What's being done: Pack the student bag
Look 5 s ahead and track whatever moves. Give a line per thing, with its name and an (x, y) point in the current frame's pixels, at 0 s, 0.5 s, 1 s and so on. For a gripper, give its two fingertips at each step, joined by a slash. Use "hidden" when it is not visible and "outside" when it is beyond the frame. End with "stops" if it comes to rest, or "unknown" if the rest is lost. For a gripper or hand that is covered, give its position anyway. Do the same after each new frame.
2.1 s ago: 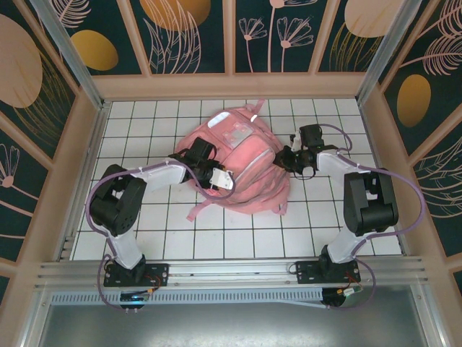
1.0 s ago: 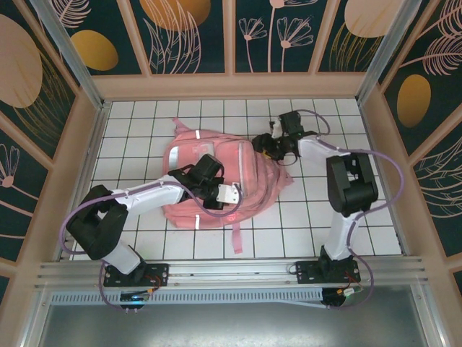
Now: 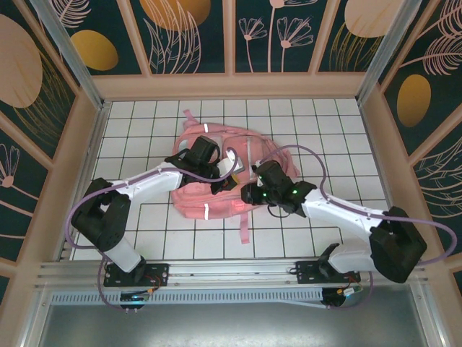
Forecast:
pink backpack: (230, 171) (230, 170) (219, 170) (215, 155) (216, 158) (216, 158) (213, 159) (209, 161) stops
robot's left gripper: (238, 183)/(238, 183) (237, 182)/(237, 182) (225, 183)/(225, 183) (185, 152)/(195, 161) (179, 167)/(198, 159) (196, 177)/(199, 175) (188, 173)/(188, 173) (188, 178)/(188, 178) (188, 178)/(188, 178) (189, 187)/(193, 180) (196, 195)/(199, 190)
robot's right gripper: (243, 194)/(251, 193) (249, 190)/(249, 190) (261, 181)/(261, 181) (227, 187)/(227, 187) (217, 192)/(217, 192) (215, 194)/(215, 194) (232, 181)/(232, 181) (216, 195)/(225, 187) (210, 197)/(219, 187) (216, 201)/(222, 190) (211, 200)/(216, 190)

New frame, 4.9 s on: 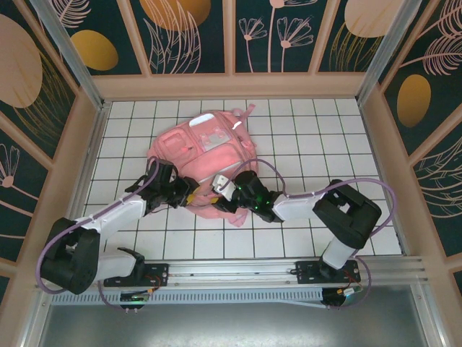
pink backpack: (206, 162) (206, 161) (206, 161) (206, 161) (206, 161) (203, 162) (203, 163) (201, 165) (196, 167) (193, 169) (193, 170)
robot's left gripper: (194, 195)/(198, 188) (198, 190)/(198, 190) (198, 187)/(198, 187) (198, 186)/(198, 186) (196, 186)/(196, 186) (188, 184)/(188, 184) (168, 176)/(172, 172) (154, 196)/(161, 187) (155, 194)/(161, 183) (158, 189)/(163, 178) (164, 191)/(164, 191)
robot's right gripper: (212, 200)/(216, 190) (210, 201)/(214, 190) (210, 198)/(214, 188) (208, 191)/(210, 188) (211, 190)/(211, 190) (235, 179)/(235, 179) (224, 186)/(224, 186) (198, 195)/(198, 195) (185, 203)/(185, 203) (178, 205)/(178, 205) (178, 206)/(178, 206)

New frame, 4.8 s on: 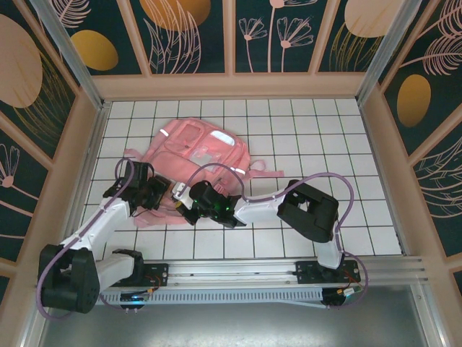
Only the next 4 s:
robot's left gripper: (162, 197)/(167, 186) (165, 188)/(165, 188) (170, 181)/(170, 181) (163, 181)/(172, 174) (115, 149)/(141, 139) (119, 169)/(146, 163) (123, 163)/(149, 158) stops
robot's right gripper: (178, 206)/(178, 206) (188, 201)/(188, 201) (210, 184)/(210, 184) (225, 182)/(232, 174) (286, 129)/(315, 125) (317, 166)/(342, 174) (313, 159)/(337, 163) (311, 156)/(335, 159) (311, 156)/(335, 159)

